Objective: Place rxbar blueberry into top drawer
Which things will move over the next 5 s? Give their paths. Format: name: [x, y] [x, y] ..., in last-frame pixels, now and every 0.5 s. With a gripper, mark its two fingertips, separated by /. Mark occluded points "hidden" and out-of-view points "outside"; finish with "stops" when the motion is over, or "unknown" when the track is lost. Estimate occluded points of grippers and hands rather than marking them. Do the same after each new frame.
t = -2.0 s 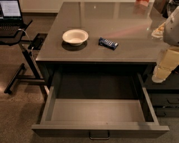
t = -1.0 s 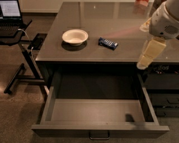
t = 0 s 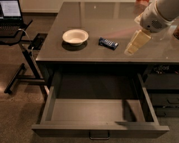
robot gripper: [128, 53]/[136, 20] [123, 52]/[133, 21] [117, 49]/[128, 22] [113, 50]/[124, 26] [108, 51]/[119, 30] [105, 52]/[116, 33] [104, 52]/[114, 34] [105, 51]/[112, 37] [105, 49]/[110, 41] [106, 48]/[108, 43] [106, 48]/[108, 43]

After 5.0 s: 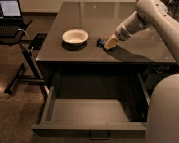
blue RXBAR snack bar: [107, 45] [107, 45] [110, 46] [117, 53] [119, 66] [120, 81] [119, 87] [115, 91] [113, 93] [110, 94] [109, 95]
robot gripper: [106, 48]/[108, 43] [107, 49]/[109, 43] [110, 50]/[112, 43] [117, 58]/[120, 49] [119, 71]/[122, 61] [120, 86]/[123, 76] [119, 91]/[123, 81] [115, 95]/[118, 86] [112, 97]/[116, 88] [110, 99]/[114, 90] [108, 99]/[112, 91]

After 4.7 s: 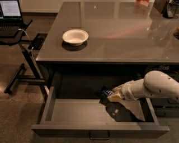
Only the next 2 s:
blue RXBAR snack bar: [109, 94] [108, 95] [107, 96] [107, 97] [108, 99]
robot gripper: [109, 99]/[113, 90] [108, 99]/[112, 91] [107, 100]/[111, 92] [106, 102]/[112, 90] [104, 108]/[118, 85]

